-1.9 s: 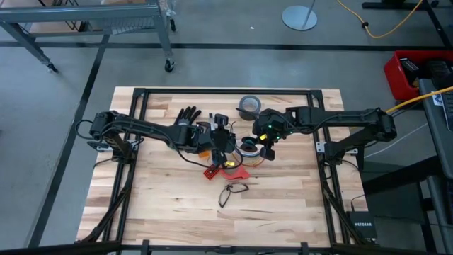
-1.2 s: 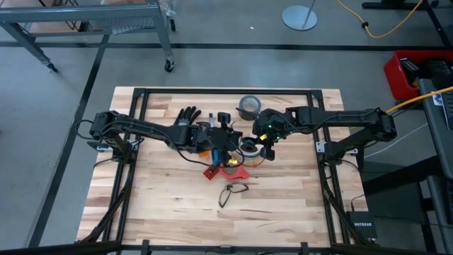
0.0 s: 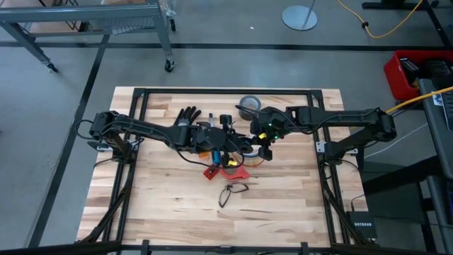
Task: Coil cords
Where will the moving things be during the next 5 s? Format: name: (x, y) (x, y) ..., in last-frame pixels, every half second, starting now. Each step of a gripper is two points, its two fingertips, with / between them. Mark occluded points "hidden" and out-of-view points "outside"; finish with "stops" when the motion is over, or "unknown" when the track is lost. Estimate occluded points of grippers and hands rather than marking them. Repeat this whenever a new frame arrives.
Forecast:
small black tape roll: (246, 145) (246, 147) (247, 149) (247, 148) (243, 145) (235, 140) (214, 133) (199, 139) (194, 154) (188, 169) (191, 171)
robot's left gripper: (245, 134)/(245, 137) (243, 135)/(243, 138) (242, 143)/(242, 144) (242, 142)/(242, 142) (237, 137)/(237, 137) (236, 138)/(236, 138) (206, 128)/(206, 128) (185, 140)/(185, 140) (186, 158)/(186, 158) (182, 170)/(182, 170) (187, 174)/(187, 174)
robot's right gripper: (249, 145)/(249, 144) (250, 146)/(250, 146) (250, 146)/(250, 146) (251, 146)/(250, 146) (249, 137)/(249, 135) (251, 135)/(251, 134) (263, 136)/(263, 134) (271, 133)/(271, 131) (284, 127)/(284, 125) (288, 124)/(288, 122) (288, 124)/(289, 122)

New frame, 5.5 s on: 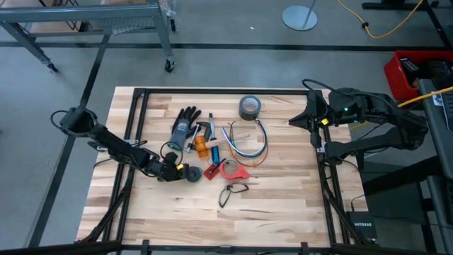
robot's left gripper: (188, 177)/(188, 177) (185, 181)/(189, 181) (183, 186)/(185, 186) (186, 163)/(186, 164) (169, 139)/(169, 140) (175, 147)/(175, 148) (176, 154)/(175, 155) (176, 146)/(176, 148) (178, 139)/(178, 140) (179, 140)/(179, 141) (180, 144)/(180, 146)
robot's right gripper: (288, 124)/(288, 122) (289, 124)/(289, 122) (289, 124)/(289, 122) (299, 121)/(299, 119) (328, 112)/(328, 110) (313, 123)/(313, 121) (303, 131)/(303, 129) (290, 141)/(289, 139) (280, 144)/(280, 143) (277, 143)/(277, 142) (276, 143)/(276, 142)

